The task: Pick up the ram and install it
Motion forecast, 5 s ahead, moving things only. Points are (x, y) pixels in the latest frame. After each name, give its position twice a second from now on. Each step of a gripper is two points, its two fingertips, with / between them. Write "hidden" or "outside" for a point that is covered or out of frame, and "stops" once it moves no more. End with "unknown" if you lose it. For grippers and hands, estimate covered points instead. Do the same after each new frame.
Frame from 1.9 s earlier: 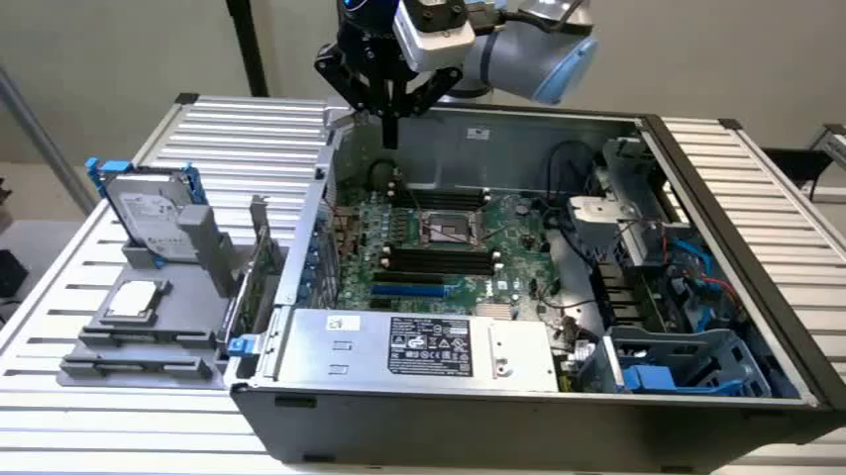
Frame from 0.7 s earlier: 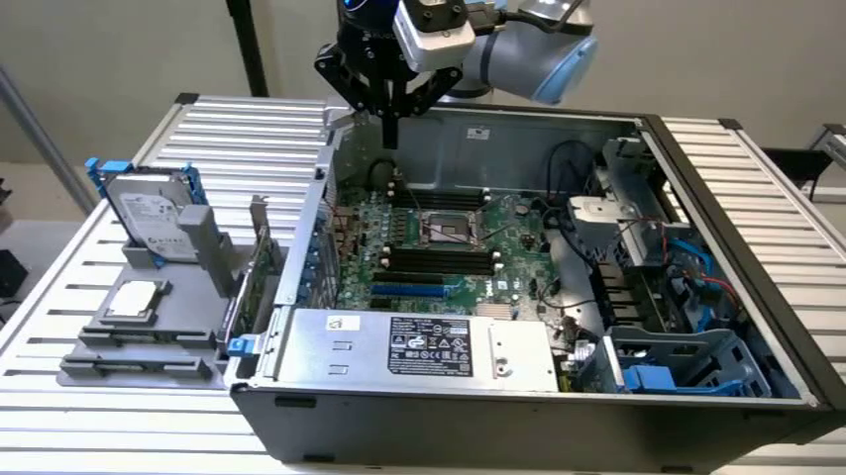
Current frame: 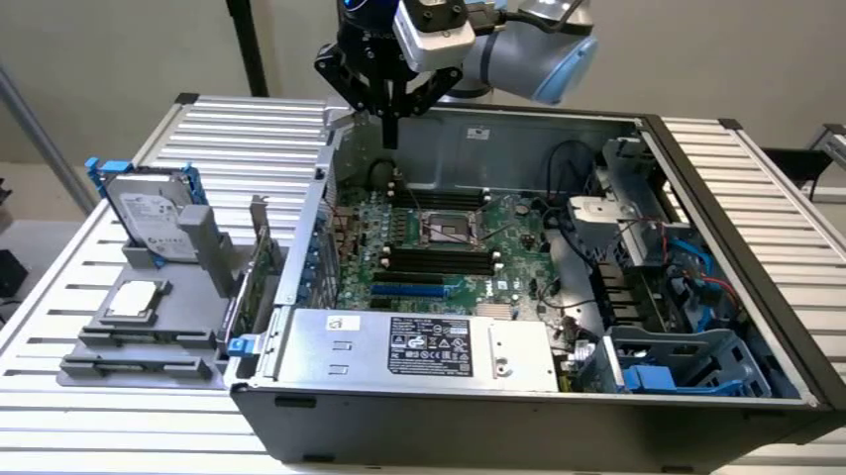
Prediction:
gripper: (391, 144)/(391, 144) (383, 149)/(382, 149) (362, 156)/(361, 156) (338, 159)/(337, 159) (321, 161)/(320, 161) (306, 164)/(306, 164) (285, 167)/(285, 167) (260, 171)/(260, 171) (236, 176)/(235, 176) (212, 181)/(211, 181) (189, 186)/(188, 186)

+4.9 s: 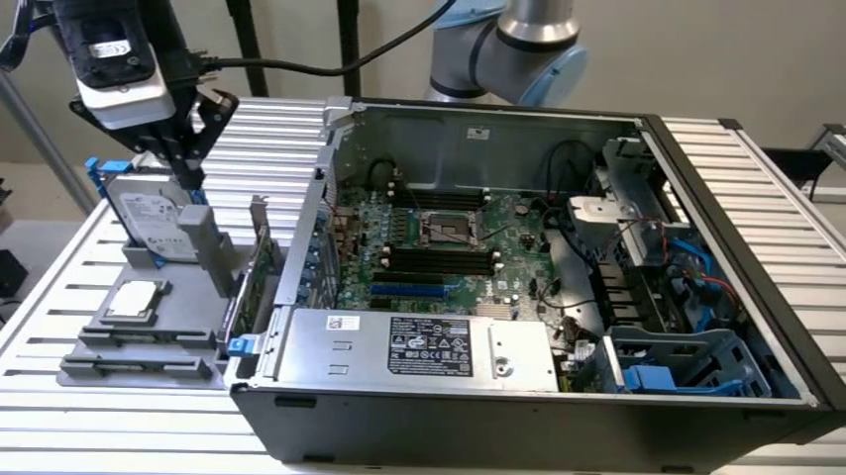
gripper: (193, 185)/(193, 185) (170, 190)/(170, 190) (151, 196)/(151, 196) (139, 205)/(139, 205) (129, 217)/(128, 217) (117, 230)/(116, 230) (104, 243)/(103, 243) (90, 255)/(89, 255) (75, 268)/(74, 268) (66, 275)/(66, 275) (66, 275)/(66, 275)

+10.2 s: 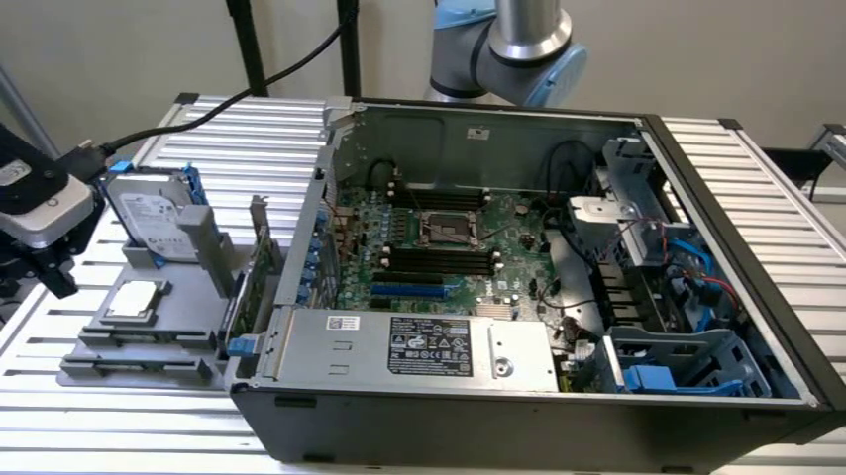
gripper: (68, 289)/(67, 289) (68, 291)/(68, 292) (71, 295)/(70, 295) (75, 298)/(74, 298) (79, 300)/(79, 301) (82, 302)/(81, 302) (83, 303)/(83, 303) (85, 304)/(84, 304) stops

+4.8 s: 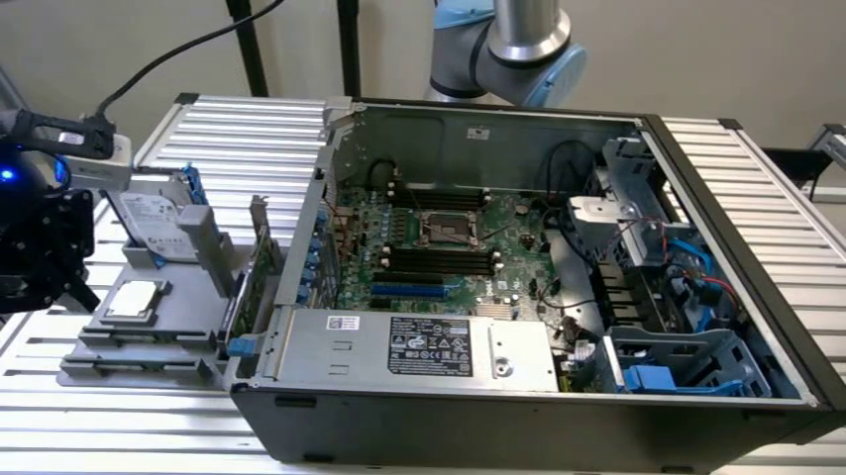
gripper: (87, 307)/(86, 307) (88, 310)/(88, 311) (93, 306)/(86, 316) (100, 301)/(85, 325) (106, 304)/(88, 333) (111, 309)/(94, 339) (116, 314)/(99, 343) (121, 319)/(104, 348) (125, 324)/(109, 353) (129, 329)/(113, 358) (133, 334)/(117, 362)

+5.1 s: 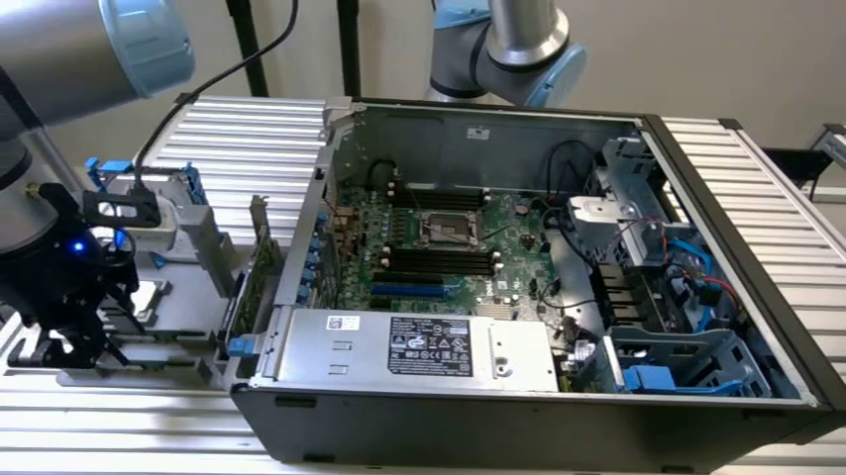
gripper: (133, 335)/(118, 363) (137, 339)/(123, 368) (141, 344)/(127, 372) (144, 348)/(130, 375) (146, 351)/(133, 378) (145, 353)/(132, 381) (146, 354)/(133, 382) (150, 354)/(137, 382) stops

